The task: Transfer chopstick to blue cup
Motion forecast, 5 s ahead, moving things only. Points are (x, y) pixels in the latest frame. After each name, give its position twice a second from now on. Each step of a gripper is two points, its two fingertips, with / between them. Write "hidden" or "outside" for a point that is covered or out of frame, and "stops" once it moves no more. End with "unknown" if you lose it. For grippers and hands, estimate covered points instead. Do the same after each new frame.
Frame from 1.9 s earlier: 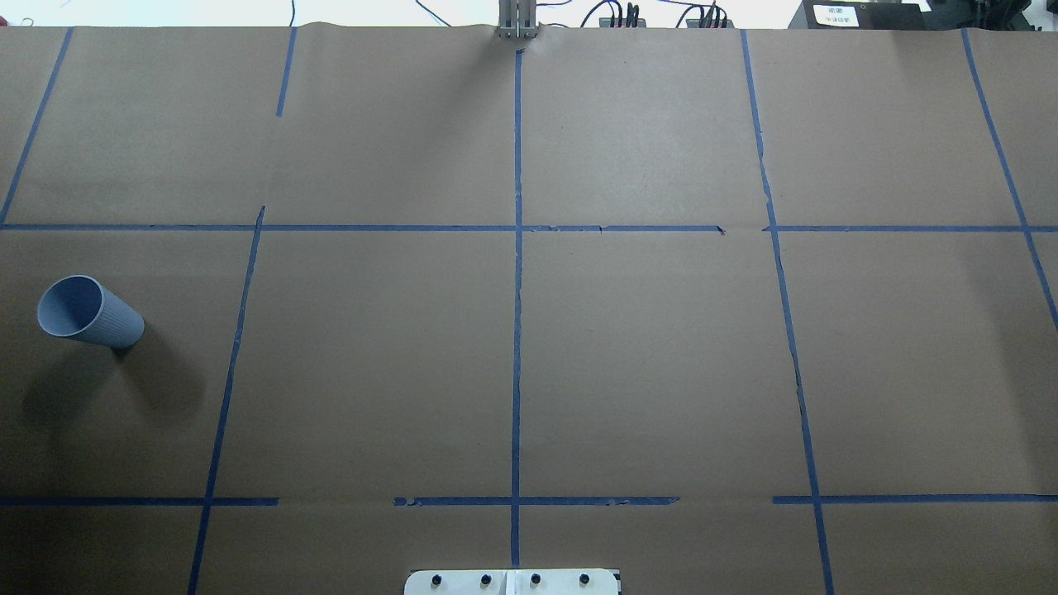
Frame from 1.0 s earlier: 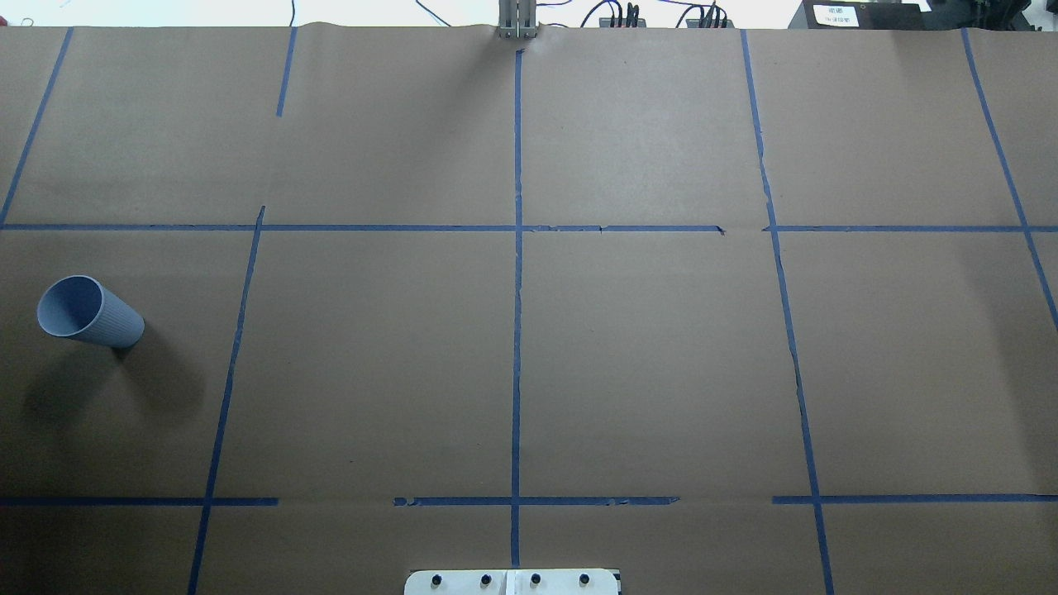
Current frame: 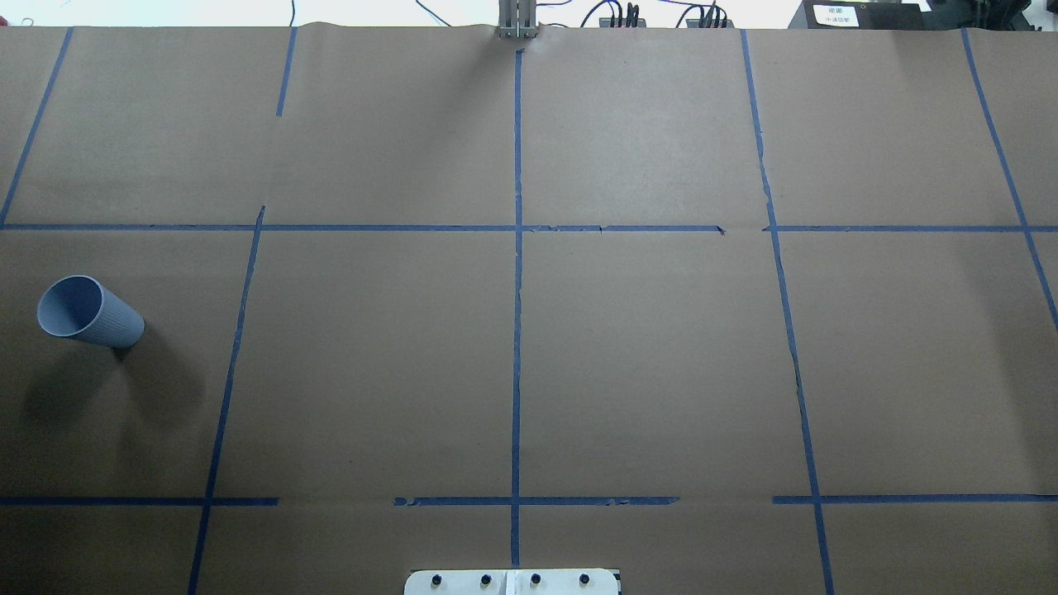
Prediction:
blue cup: (91, 312) (91, 312) (91, 312) (91, 312) (95, 308) (122, 263) (249, 244) (368, 257) (458, 284) (513, 301) (509, 301)
robot's left gripper: outside/(2, 255) outside/(55, 293) (21, 302)/(78, 304) (39, 311)/(88, 314) (64, 310)/(79, 311) (83, 277)/(86, 277) (237, 241)/(240, 240) (430, 268)/(432, 267) (480, 300)/(482, 299) (485, 306)/(489, 306) (465, 302)/(500, 296)

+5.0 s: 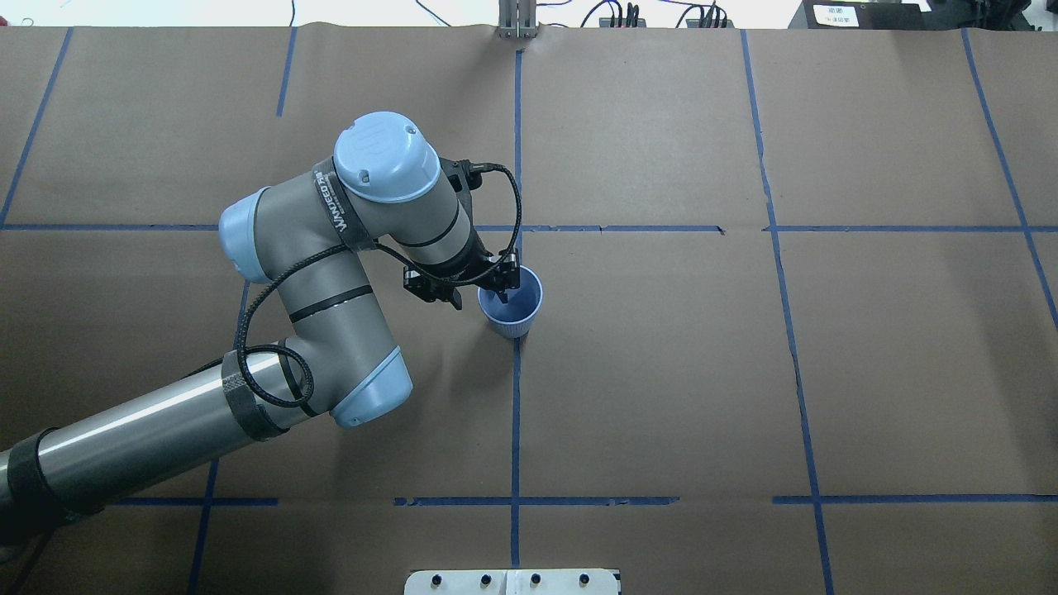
robot's left gripper: (464, 301)/(500, 296) (418, 269)/(483, 254) (325, 240)/(390, 224) (312, 235)/(377, 220) (314, 235)/(379, 220) (315, 237)/(379, 222) (316, 238)/(380, 224) (318, 242)/(383, 227) (320, 243)/(384, 228) (326, 246)/(391, 231) (330, 251)/(394, 237)

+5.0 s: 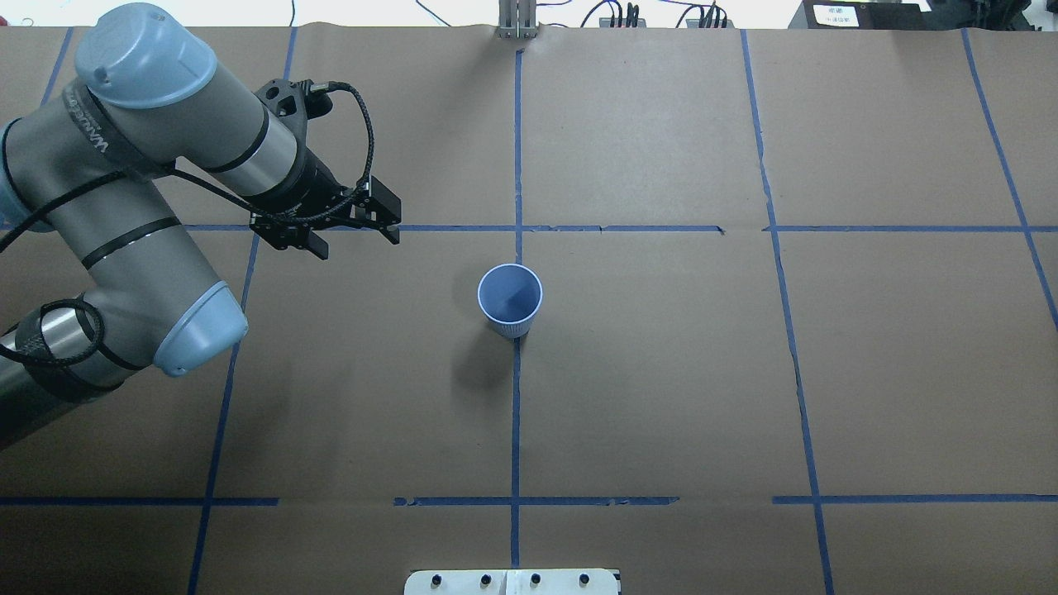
pink chopstick: hidden hidden hidden (1015, 81) (882, 107) (702, 158) (577, 203) (522, 226) (511, 251) (509, 261) (507, 260)
robot's left gripper: (330, 251)/(394, 237) (334, 258)/(398, 244) (331, 260)/(395, 246) (295, 240)/(360, 226) (184, 184)/(253, 187) (39, 157)/(107, 177) outside/(57, 173) outside/(35, 171) stops
robot's right gripper: outside outside outside outside (913, 11)/(921, 13) (709, 89)/(717, 91) (575, 153)/(583, 154) (519, 172)/(527, 173) (507, 214)/(515, 215) (489, 221)/(522, 222) (478, 201)/(559, 207)

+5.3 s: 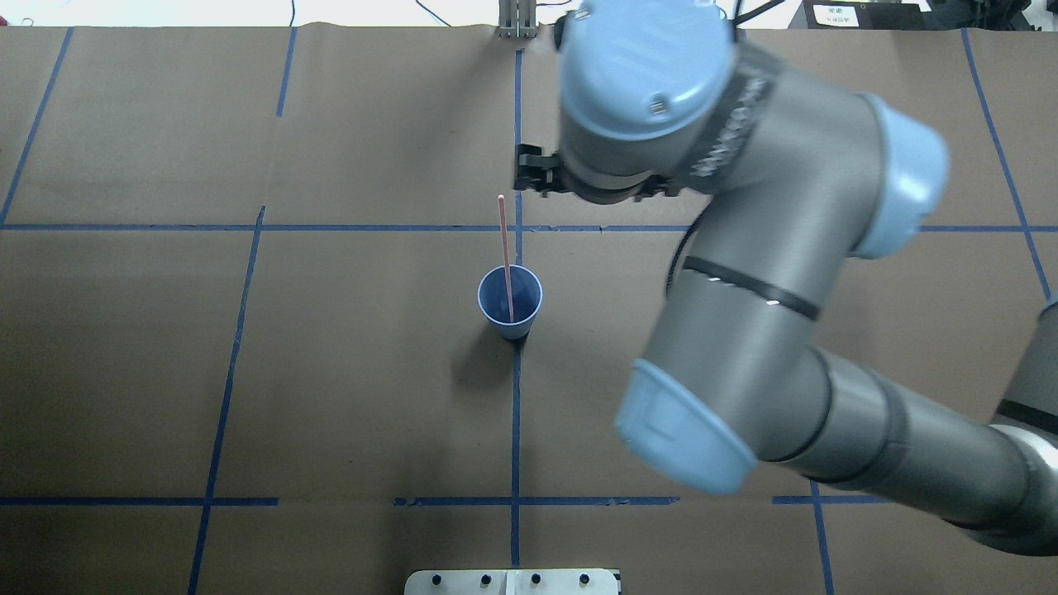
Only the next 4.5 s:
robot's right gripper: (553, 186)/(636, 190) (741, 158)/(825, 152) (982, 135)/outside outside outside outside outside outside stops

